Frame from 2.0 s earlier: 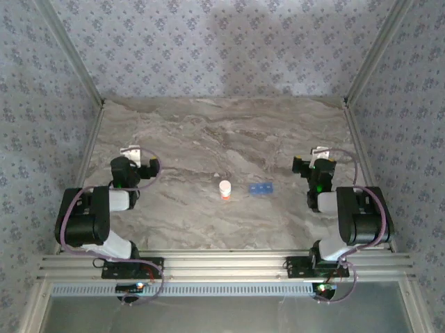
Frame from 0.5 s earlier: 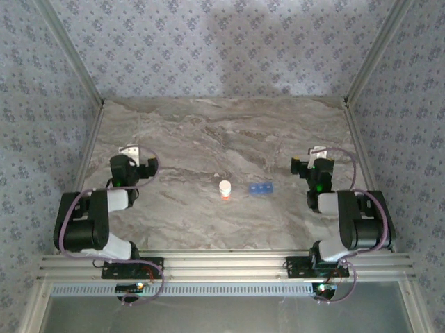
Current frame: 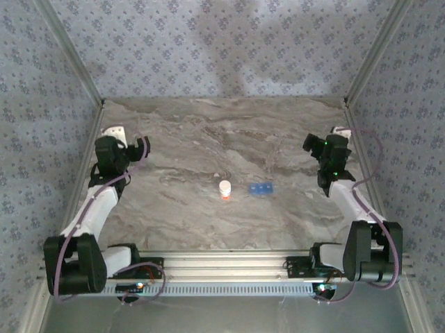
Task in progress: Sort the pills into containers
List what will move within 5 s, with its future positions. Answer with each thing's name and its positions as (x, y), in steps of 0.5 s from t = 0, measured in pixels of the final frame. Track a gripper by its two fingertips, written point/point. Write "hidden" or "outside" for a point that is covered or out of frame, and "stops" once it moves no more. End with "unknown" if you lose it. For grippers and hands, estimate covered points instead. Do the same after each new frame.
white pill bottle with orange label: (225, 190) (225, 190) (225, 190) (225, 190) (225, 190) (224, 185) (222, 174) (220, 160) stops
robot's left gripper: (118, 142)/(143, 138) (149, 146)/(172, 143) (162, 163)/(185, 160) (165, 162)/(187, 157) (165, 162)/(187, 157) (166, 162)/(188, 157) stops
robot's right gripper: (314, 137)/(337, 147) (276, 155)/(297, 159) (238, 202)/(256, 198) (226, 210)/(241, 206) (225, 203)/(237, 201) (225, 199)/(235, 197) (222, 190)/(231, 189) (218, 171)/(227, 171) (217, 168)/(231, 168) (239, 170)/(257, 172) (276, 175)/(293, 185)

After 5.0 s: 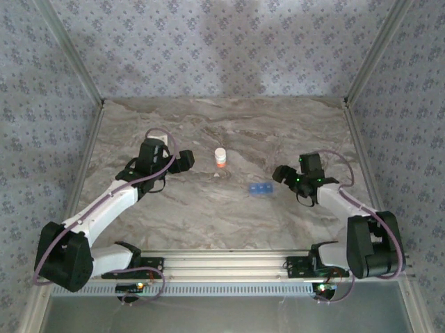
blue pill organizer: (261, 188) (261, 188) (255, 190) (226, 196) (209, 199) (209, 199) (209, 199) (208, 201) (207, 202) (210, 197) (219, 185)
robot's left gripper: (168, 160)/(190, 156) (169, 161)/(190, 157) (171, 163)/(192, 158) (171, 164)/(193, 159) (168, 163)/(190, 159) (154, 161)/(175, 153) (153, 165)/(175, 157) (154, 166)/(175, 158) (154, 166)/(176, 158) (155, 167)/(176, 158) (158, 168)/(178, 158)
robot's right gripper: (276, 175)/(293, 185) (270, 176)/(286, 185) (257, 180)/(273, 187) (225, 189)/(242, 192) (216, 186)/(233, 183) (208, 189)/(223, 184) (207, 200)/(221, 195) (206, 213)/(220, 205) (209, 214)/(221, 204) (211, 212)/(220, 204) (217, 207)/(224, 202)

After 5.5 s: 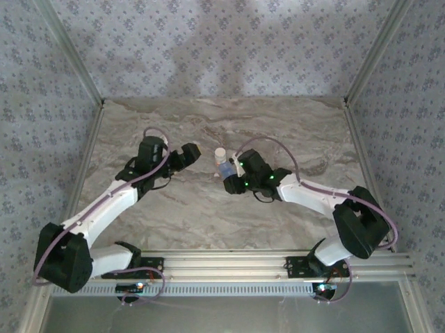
blue pill organizer: (227, 172) (226, 169) (225, 166) (224, 166) (223, 165) (222, 165) (222, 165) (222, 166) (222, 166) (221, 174) (219, 185)
robot's left gripper: (182, 162)/(198, 151) (205, 158)/(216, 145) (211, 159)/(222, 146) (213, 161)/(224, 148) (216, 160)/(226, 148) (216, 161)/(227, 148) (214, 162)/(226, 149) (216, 162)/(227, 149) (217, 163)/(229, 150) (219, 158)/(231, 145) (181, 159)/(195, 145)
robot's right gripper: (226, 184)/(235, 181) (225, 180)/(233, 178) (224, 178)/(232, 176) (221, 178)/(229, 176) (220, 178)/(228, 176) (220, 178)/(228, 176) (219, 178)/(227, 176) (219, 179)/(227, 177) (219, 179)/(227, 178) (218, 180)/(226, 179) (219, 196)/(226, 192)

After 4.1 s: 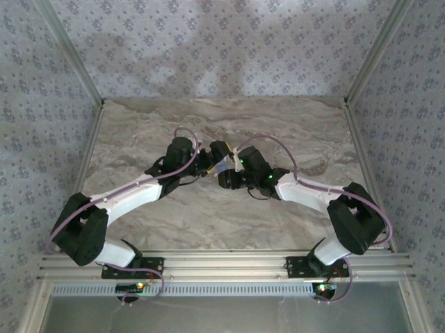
blue pill organizer: (222, 166) (221, 177) (218, 188) (212, 201) (215, 201) (220, 198) (224, 196) stops
robot's left gripper: (218, 162)/(230, 149) (212, 156)/(226, 144) (179, 162)/(193, 148) (178, 165)/(193, 151) (180, 165)/(194, 152) (183, 164)/(198, 152) (188, 176)/(209, 171) (192, 188)/(215, 193) (199, 191)/(221, 201) (199, 193)/(220, 204) (200, 188)/(222, 199)
robot's right gripper: (219, 179)/(227, 178) (218, 180)/(226, 179) (217, 203)/(224, 198) (215, 214)/(222, 206) (222, 214)/(234, 201) (243, 194)/(258, 187) (241, 183)/(258, 181) (232, 186)/(248, 183) stops

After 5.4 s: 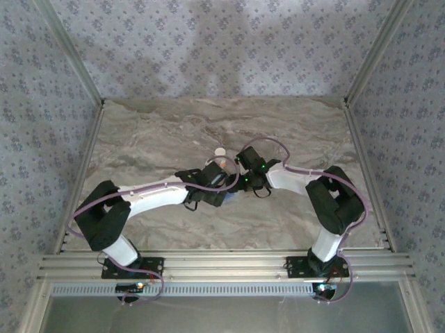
blue pill organizer: (224, 196) (224, 196) (224, 196) (223, 196) (223, 195) (223, 195) (223, 194) (224, 194) (227, 192) (232, 189) (235, 185)
robot's left gripper: (196, 184)/(218, 194) (192, 181)/(214, 190) (189, 180)/(211, 189) (190, 178)/(212, 186) (190, 171)/(213, 173) (199, 191)/(221, 191) (208, 196)/(230, 196) (210, 200)/(231, 200) (212, 200)/(234, 200) (218, 192)/(240, 193) (222, 186)/(244, 188)
robot's right gripper: (230, 187)/(246, 185) (230, 187)/(245, 185) (230, 187)/(245, 185) (230, 187)/(245, 186) (232, 186)/(247, 186) (234, 178)/(250, 179) (244, 176)/(260, 178) (246, 176)/(262, 178) (251, 176)/(267, 178) (254, 178)/(270, 181) (261, 178)/(280, 183)

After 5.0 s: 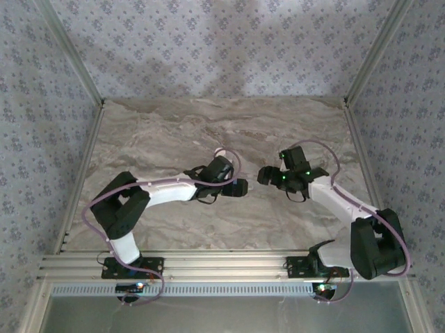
white pill bottle with orange label: (220, 157) (220, 157) (220, 157) (220, 157) (220, 157) (220, 157) (220, 157) (220, 157) (222, 153) (226, 149) (231, 146)
robot's left gripper: (222, 186)/(244, 188) (206, 173)/(227, 173) (173, 159)/(194, 153) (164, 160)/(184, 153) (162, 158)/(181, 150) (161, 158)/(179, 148) (162, 158)/(179, 148) (162, 157)/(180, 148) (165, 158)/(183, 149) (182, 151)/(203, 151) (202, 151)/(219, 165)
robot's right gripper: (261, 178)/(280, 183) (268, 167)/(290, 173) (249, 152)/(273, 152) (234, 133)/(259, 130) (227, 139)/(246, 138) (212, 150)/(231, 146) (213, 156)/(229, 152) (215, 158)/(226, 155) (217, 155)/(226, 153) (231, 131)/(240, 130) (239, 133)/(247, 134)

